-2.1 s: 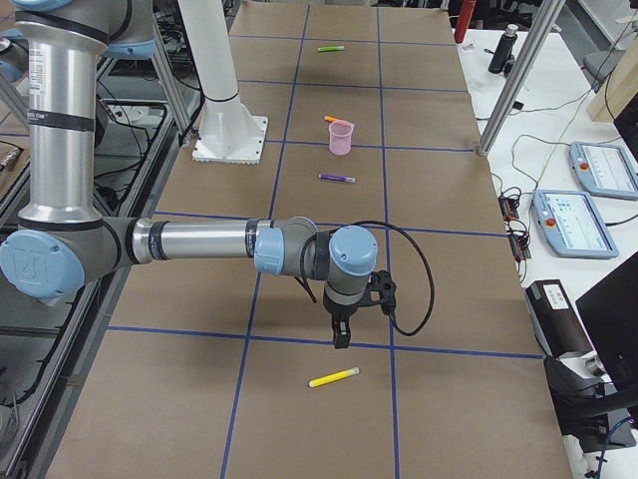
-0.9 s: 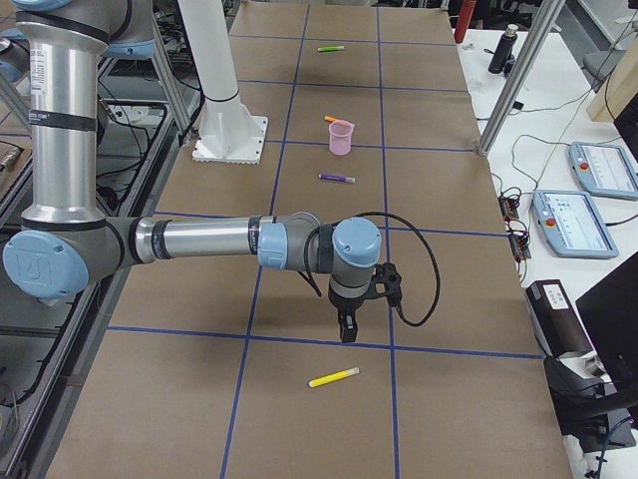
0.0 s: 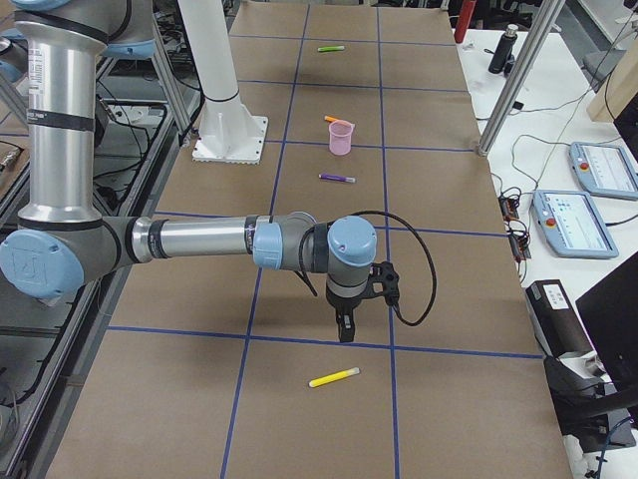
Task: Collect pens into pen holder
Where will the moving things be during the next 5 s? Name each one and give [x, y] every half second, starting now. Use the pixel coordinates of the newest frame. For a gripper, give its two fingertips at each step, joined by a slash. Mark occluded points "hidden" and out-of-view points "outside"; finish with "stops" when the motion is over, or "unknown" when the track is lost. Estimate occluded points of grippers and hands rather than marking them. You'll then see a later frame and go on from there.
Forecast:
robot's left gripper: outside/[360, 6] [346, 20]/[349, 28] [341, 30]/[344, 40] [338, 38]/[340, 48] [338, 41]/[340, 50] [338, 44]/[339, 52] [337, 46]/[339, 53] stops

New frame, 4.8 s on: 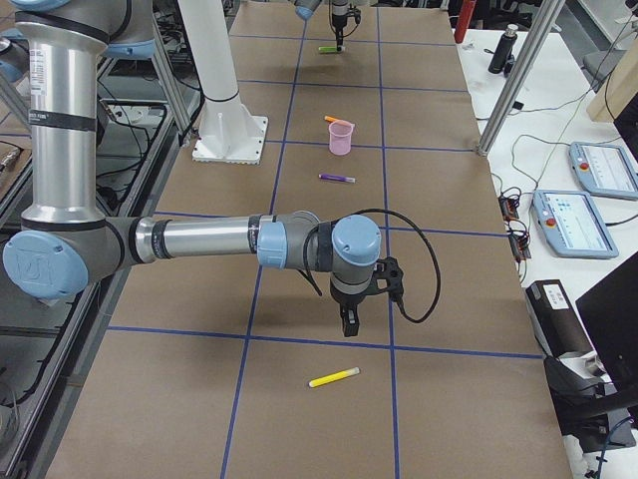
green pen: [332, 49] [353, 39] [374, 30] [386, 26] [394, 25] [402, 24] stops
robot's left gripper: [338, 51]/[338, 53] [352, 43]/[352, 44] [381, 30]/[381, 31] [405, 17]/[404, 18] [413, 16]/[412, 17] [412, 21]/[412, 22] stops
robot's right gripper: [343, 293]/[348, 328] [344, 293]/[349, 329] [341, 317]/[346, 354] [341, 338]/[346, 375] [346, 345]/[356, 379] [348, 347]/[361, 378] [345, 353]/[358, 383] [345, 357]/[355, 383] [345, 359]/[353, 380] stops

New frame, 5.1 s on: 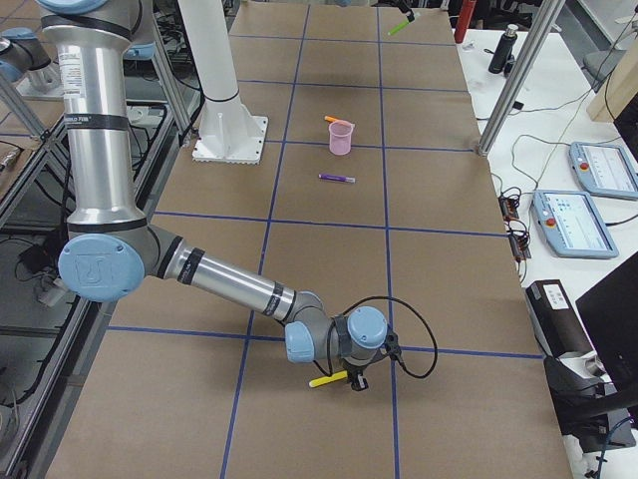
green pen: [403, 25] [403, 25] [402, 28] [399, 39] [395, 50] [371, 79] [362, 96] [355, 111] [349, 123] [343, 134] [343, 135]
yellow pen: [334, 377] [335, 377] [339, 372] [351, 359] [363, 345] [366, 338] [369, 332] [371, 327] [373, 323] [376, 319] [388, 277]
robot's left gripper: [412, 22]/[412, 23] [412, 22]/[412, 23] [412, 22]/[412, 23] [414, 25]/[414, 27] [404, 45]/[403, 46] [379, 74]/[378, 75] [370, 97]/[369, 99] [363, 108]/[362, 110] [357, 114]/[356, 116] [357, 114]/[355, 118] [358, 101]/[351, 108]
robot's right gripper: [344, 363]/[351, 380] [346, 369]/[348, 375] [350, 363]/[352, 368] [365, 348]/[367, 353] [375, 337]/[377, 342] [381, 329]/[383, 335] [384, 320]/[386, 325] [385, 318]/[387, 323] [386, 318]/[388, 323] [388, 311]/[391, 317] [401, 277]/[403, 282]

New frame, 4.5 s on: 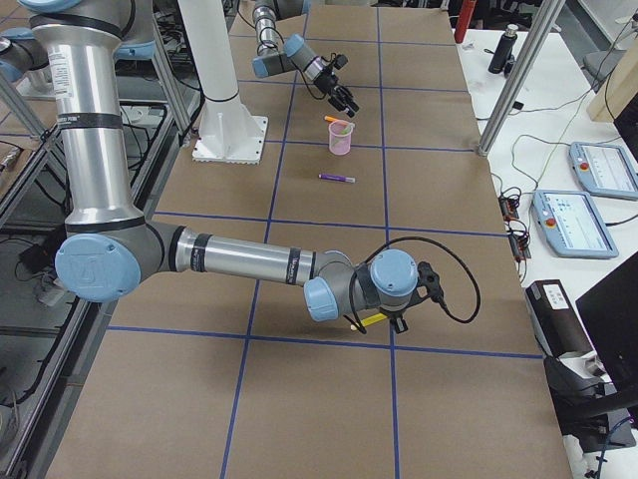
yellow pen: [376, 318] [389, 274] [403, 229] [408, 189] [410, 150] [395, 132] [375, 121] [354, 110] [349, 119] [346, 129] [344, 132]
robot's left gripper: [357, 113]/[354, 118] [359, 101]/[351, 107] [370, 96]/[364, 103] [372, 88]/[368, 96] [366, 89]/[362, 97] [365, 90]/[360, 99] [366, 91]/[361, 101] stops
robot's right gripper: [389, 310]/[391, 315] [403, 272]/[405, 278] [415, 222]/[417, 227] [421, 183]/[424, 188] [421, 144]/[424, 148] [403, 100]/[405, 104] [377, 93]/[379, 96] [358, 101]/[360, 104] [354, 109]/[355, 112] [352, 108]/[356, 114] [348, 97]/[359, 115]

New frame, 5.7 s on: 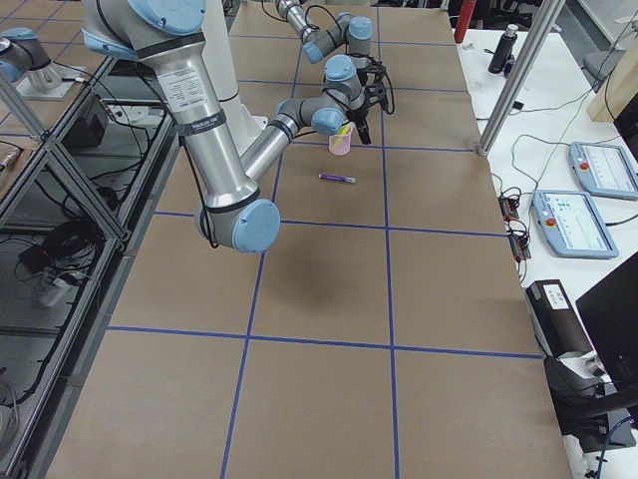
robot's left gripper: [359, 103]/[353, 114] [357, 109]/[350, 120] [352, 113]/[345, 124] [348, 118]/[342, 127] [348, 120]/[342, 128] [348, 122]/[343, 128] [346, 124]/[343, 128] [345, 125]/[344, 128] [352, 119]/[351, 121] [367, 96]/[366, 98] [373, 87]/[371, 89]
robot's right gripper: [363, 121]/[368, 142] [358, 140]/[358, 160] [353, 149]/[350, 168] [351, 153]/[348, 171] [350, 153]/[348, 172] [350, 154]/[348, 172] [349, 153]/[347, 172] [349, 153]/[347, 171] [349, 153]/[347, 171] [348, 156]/[347, 174] [349, 165]/[349, 183]

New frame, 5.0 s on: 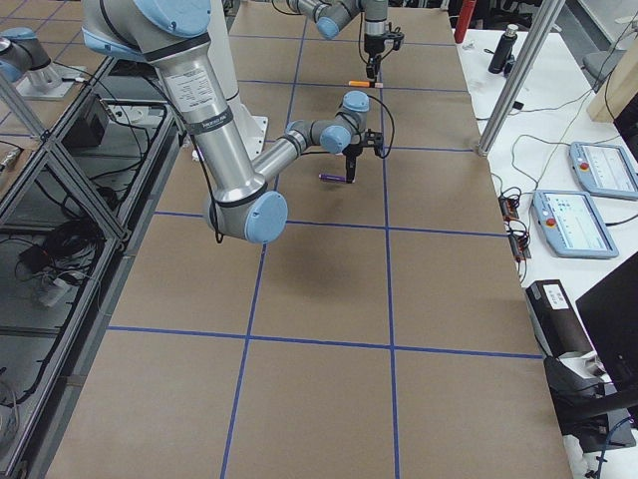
purple pen: [337, 179] [337, 179] [337, 179] [337, 179] [337, 179] [337, 179] [337, 179] [346, 172] [354, 165] [364, 156] [374, 148]
robot's left gripper: [372, 87]/[371, 89] [373, 86]/[372, 88] [374, 86]/[373, 88] [374, 86]/[373, 88] [374, 86]/[373, 88] [374, 86]/[373, 88] [374, 86]/[373, 88] [373, 79]/[372, 81] [377, 75]/[375, 76] [361, 94]/[360, 95] [357, 108]/[356, 108]
robot's right gripper: [349, 165]/[349, 182] [350, 169]/[350, 184] [349, 175]/[349, 183] [349, 176]/[349, 184] [348, 176]/[348, 184] [348, 177]/[348, 185] [348, 179]/[348, 182] [357, 171]/[357, 175] [366, 166]/[366, 170] [376, 153]/[376, 157] [386, 144]/[387, 148]

